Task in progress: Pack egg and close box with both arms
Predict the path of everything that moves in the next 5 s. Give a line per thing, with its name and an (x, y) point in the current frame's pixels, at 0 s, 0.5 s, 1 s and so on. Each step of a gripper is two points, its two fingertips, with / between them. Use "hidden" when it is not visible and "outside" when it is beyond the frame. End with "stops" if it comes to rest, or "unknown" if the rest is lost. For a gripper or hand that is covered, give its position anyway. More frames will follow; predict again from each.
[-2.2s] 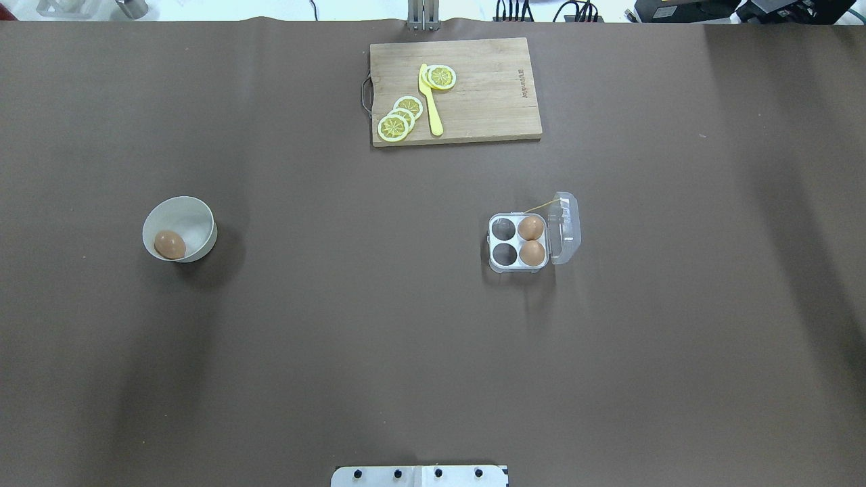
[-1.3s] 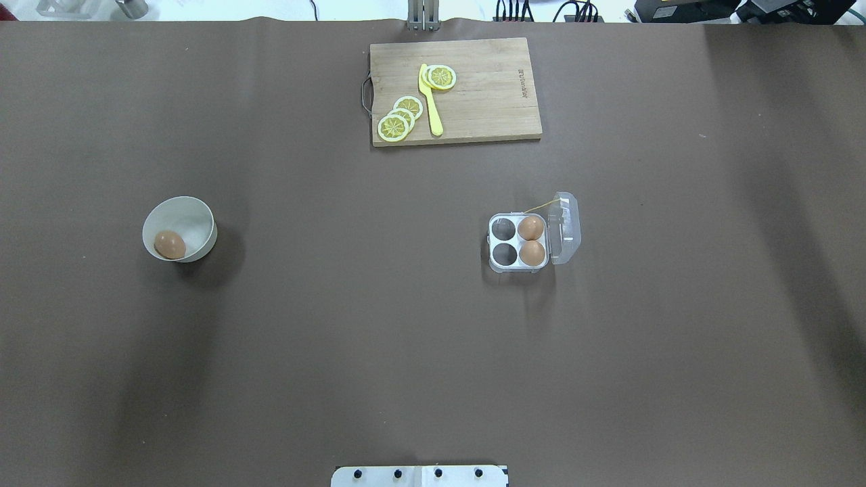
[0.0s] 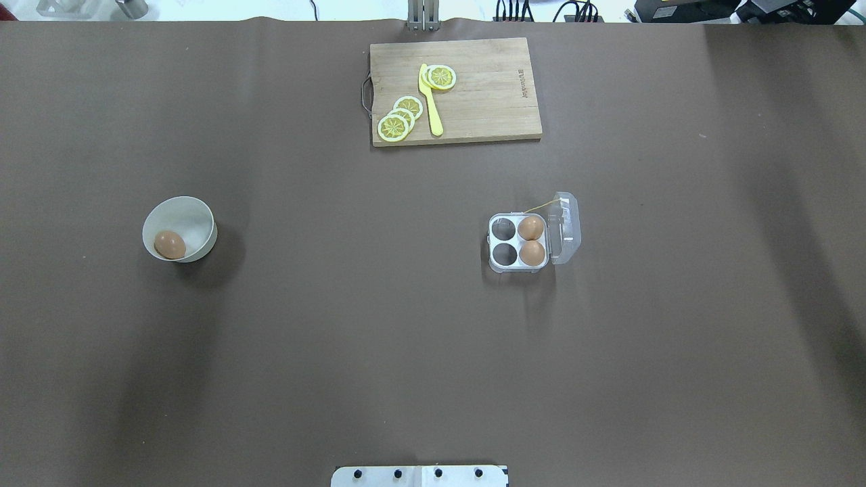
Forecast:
robot's left gripper: outside outside outside outside outside outside outside outside/(52, 151) (88, 180)/(145, 167) (140, 202)/(188, 190) (154, 220)/(197, 210)

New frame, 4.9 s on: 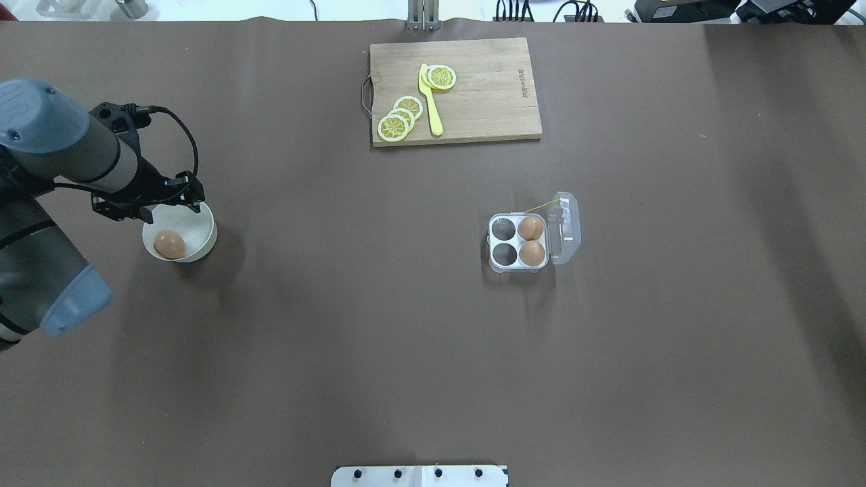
robot's left gripper: (152, 217)/(196, 208) (157, 227)/(196, 219) (157, 232)/(196, 225) (156, 237)/(195, 229) (157, 241)/(196, 234) (158, 246)/(197, 239) (160, 249)/(199, 242) (162, 249)/(200, 243) (165, 250)/(198, 244) stops

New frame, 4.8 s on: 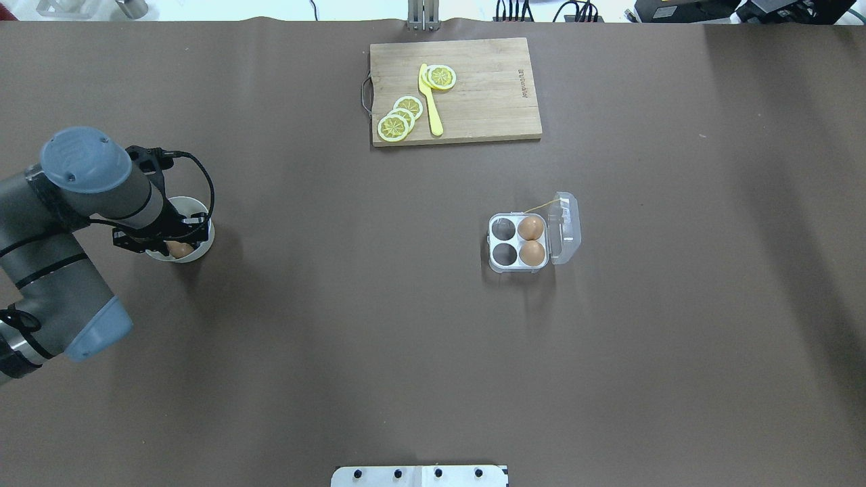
brown egg: (179, 246) (170, 239) (188, 198) (282, 192) (371, 211) (438, 226) (477, 228) (496, 227) (501, 228) hidden hidden
robot's left gripper: (169, 251)/(197, 246) (162, 243)/(189, 237) (164, 208)/(193, 200) (276, 176)/(303, 167) (369, 221)/(396, 213) (433, 236)/(458, 229) (471, 238)/(495, 229) (486, 237)/(511, 228) (491, 236)/(516, 228) (491, 236)/(522, 224) (487, 234)/(537, 216)

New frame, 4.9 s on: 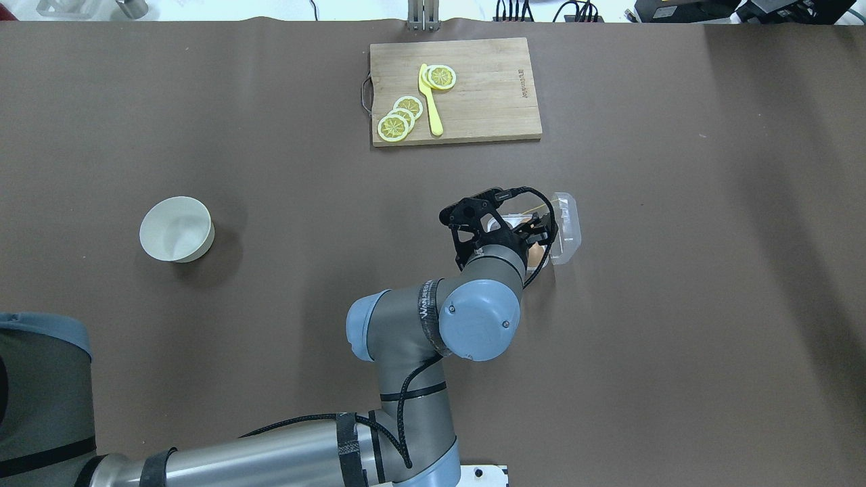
clear plastic egg box: (534, 234) (534, 234) (534, 234) (534, 234) (534, 234) (534, 234) (533, 234) (529, 236) (526, 237) (522, 239) (519, 242)
robot's left gripper: (486, 236)/(535, 218) (478, 213)/(528, 194) (399, 189)/(453, 173) (294, 131)/(355, 115) (188, 79)/(255, 63) (106, 63)/(176, 51) (64, 51)/(136, 39) (51, 34)/(124, 21) (49, 30)/(123, 17) stops
robot's right gripper: outside outside outside (792, 183)/(840, 190) (741, 208)/(756, 210) (670, 210)/(670, 210) (620, 223)/(620, 223) (590, 220)/(590, 220) (562, 219)/(562, 219) (516, 226)/(516, 226) (491, 219)/(491, 219)

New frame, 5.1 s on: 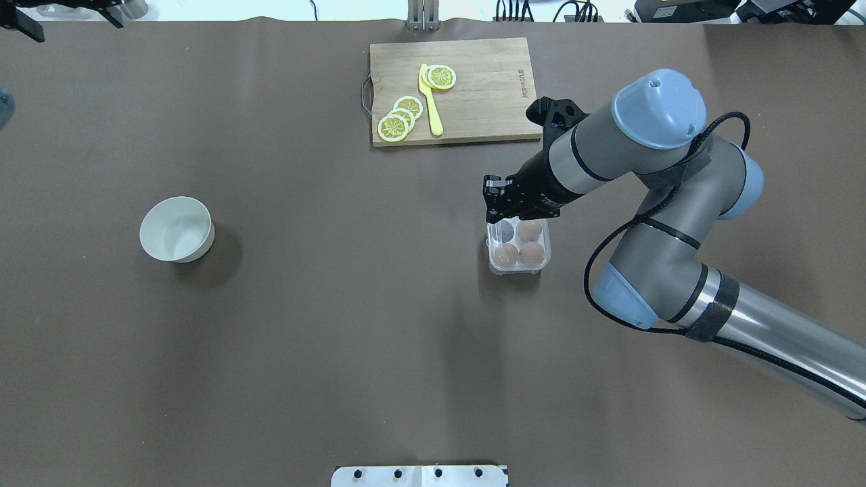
robot's left gripper: (42, 34)/(115, 23) (6, 62)/(80, 60) outside/(37, 72) outside outside outside outside outside outside stops
robot's right gripper: (490, 216)/(490, 216) (495, 168)/(518, 178) (589, 94)/(639, 111) (743, 89)/(796, 89) outside outside outside outside stops

